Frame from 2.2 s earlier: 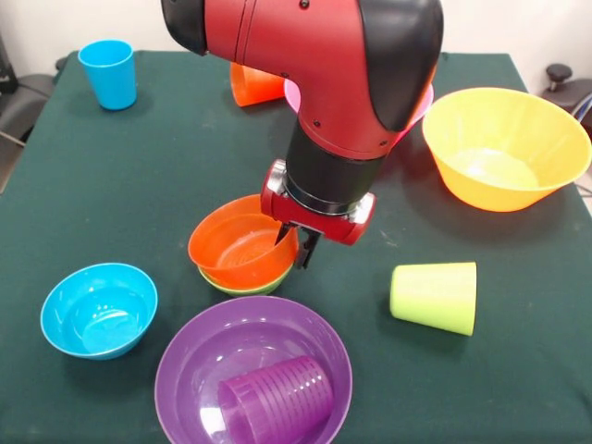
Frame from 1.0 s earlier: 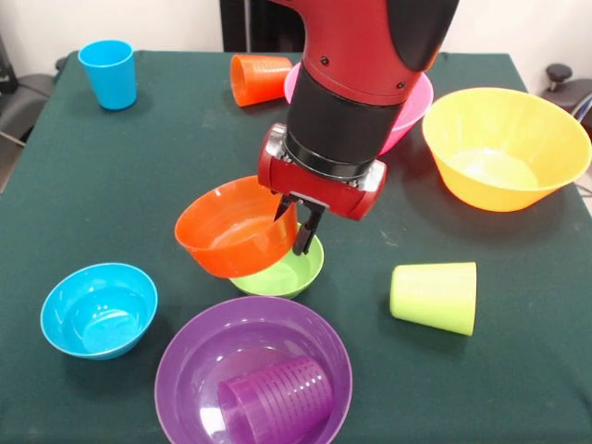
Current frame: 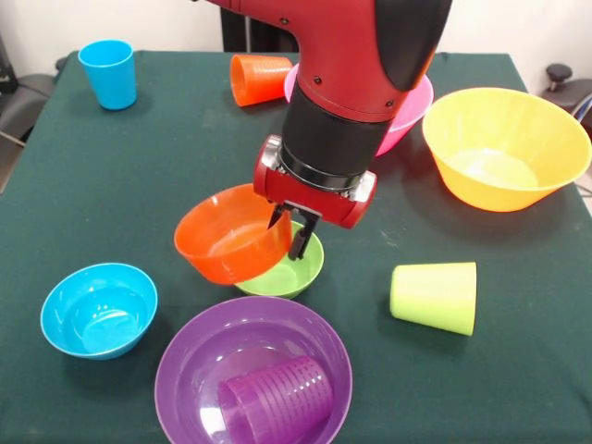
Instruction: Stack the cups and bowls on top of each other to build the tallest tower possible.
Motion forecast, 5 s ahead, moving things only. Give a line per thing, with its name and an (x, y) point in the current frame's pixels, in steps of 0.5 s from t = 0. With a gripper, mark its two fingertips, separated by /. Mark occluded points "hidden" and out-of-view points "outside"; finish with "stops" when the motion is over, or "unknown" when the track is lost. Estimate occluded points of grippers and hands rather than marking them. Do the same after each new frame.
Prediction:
orange bowl: (233, 234) (246, 246) (259, 245) (262, 245) (263, 246) (255, 246) (265, 247) (256, 247) stops
green bowl: (275, 261) (258, 262) (263, 261) (265, 261) (265, 261) (259, 261) (266, 262) (259, 262) stops
red robot gripper with black fingers: (268, 230)/(293, 258) (255, 235)/(306, 257) (269, 231)/(318, 254) (272, 231)/(321, 254) (272, 231)/(321, 254) (253, 225)/(303, 248) (238, 208)/(290, 235) (238, 202)/(291, 230) (239, 202)/(291, 229) (233, 198)/(286, 226) (197, 174)/(251, 204)

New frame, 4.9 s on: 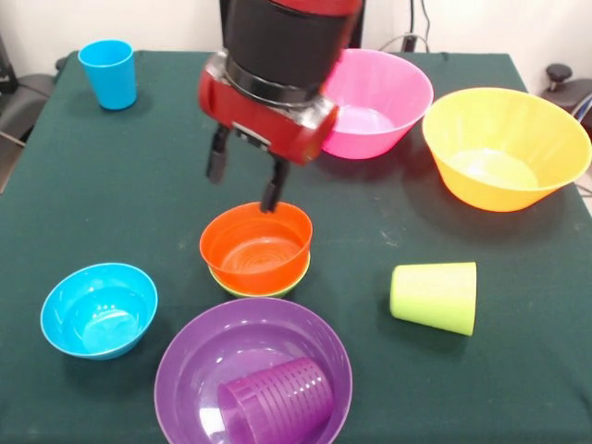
red robot gripper with black fingers: (213, 181)/(266, 211) (136, 143)/(189, 178) (65, 176)/(122, 215) (45, 224)/(104, 265) (65, 265)/(123, 303) (66, 287)/(124, 326) (65, 303)/(124, 342) (75, 315)/(133, 353) (83, 328)/(140, 366) (84, 339)/(142, 376) (91, 330)/(145, 366)

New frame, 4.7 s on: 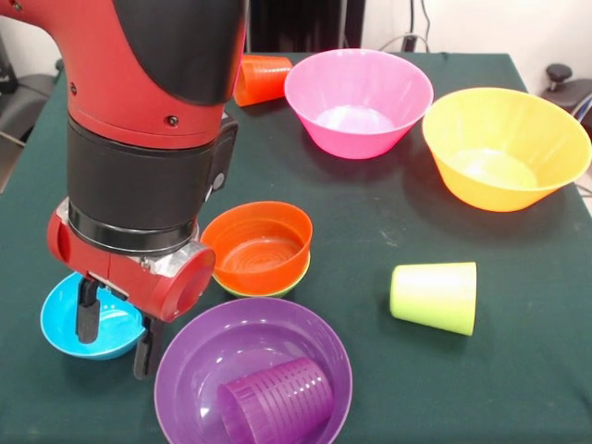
red robot gripper with black fingers: (87, 341)/(143, 378) (94, 323)/(146, 357) (96, 290)/(146, 323) (104, 293)/(154, 325) (128, 302)/(180, 333) (121, 318)/(175, 350) (117, 326)/(170, 357) (120, 321)/(170, 351) (132, 297)/(179, 326) (145, 253)/(185, 279) (125, 233)/(166, 255)

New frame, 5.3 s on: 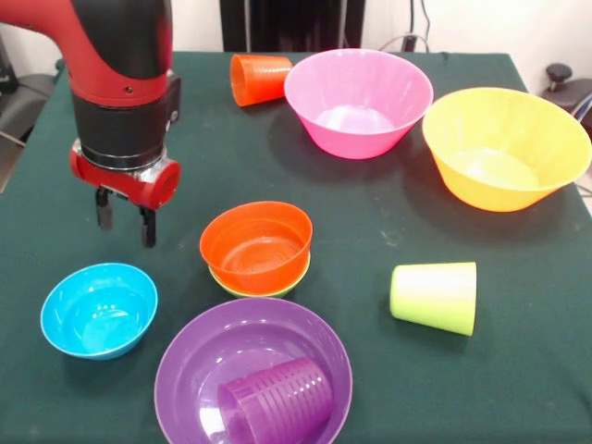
orange bowl: (256, 247) (256, 247) (267, 248) (272, 248) stops
green bowl: (259, 262) (259, 262) (269, 262) (274, 263) stops
blue bowl: (99, 311) (99, 311) (99, 311) (99, 311) (99, 311) (99, 311) (99, 311) (99, 311) (105, 308) (114, 292) (114, 292)
red robot gripper with black fingers: (105, 229)/(149, 247) (125, 250)/(176, 258) (150, 253)/(205, 259) (167, 250)/(224, 254) (177, 254)/(233, 256) (164, 267)/(221, 270) (144, 283)/(199, 285) (140, 292)/(193, 294) (138, 301)/(190, 303) (136, 306)/(186, 309) (133, 309)/(184, 312)

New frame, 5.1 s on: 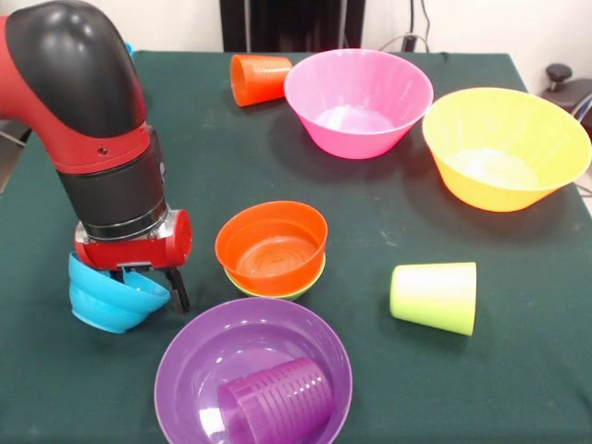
blue bowl: (114, 293) (113, 293) (115, 291) (87, 309) (74, 319) (81, 309) (111, 213) (122, 162) (137, 144) (110, 148) (69, 145)
red robot gripper with black fingers: (132, 310)/(183, 313) (131, 310)/(182, 313) (130, 302)/(182, 304) (124, 300)/(152, 300) (117, 298)/(136, 298) (117, 282)/(136, 282) (142, 200)/(161, 200) (155, 150)/(174, 151) (173, 137)/(193, 141) (153, 147)/(173, 156) (116, 153)/(137, 166)

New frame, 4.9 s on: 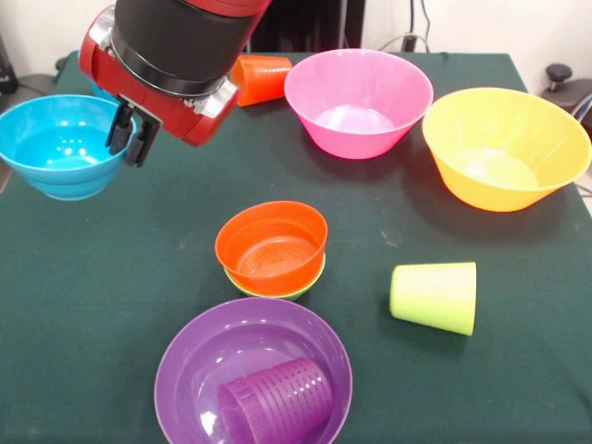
blue bowl: (66, 145) (84, 144) (117, 150) (158, 166) (166, 171) (193, 162) (236, 154) (255, 165) (266, 198) (271, 219) (269, 217)
red robot gripper with black fingers: (112, 153)/(133, 166) (133, 155)/(154, 170) (164, 164)/(183, 180) (199, 183)/(217, 198) (206, 187)/(223, 202) (232, 179)/(249, 194) (272, 172)/(288, 188) (291, 181)/(308, 197) (302, 216)/(318, 231) (307, 237)/(321, 252) (305, 235)/(319, 250)

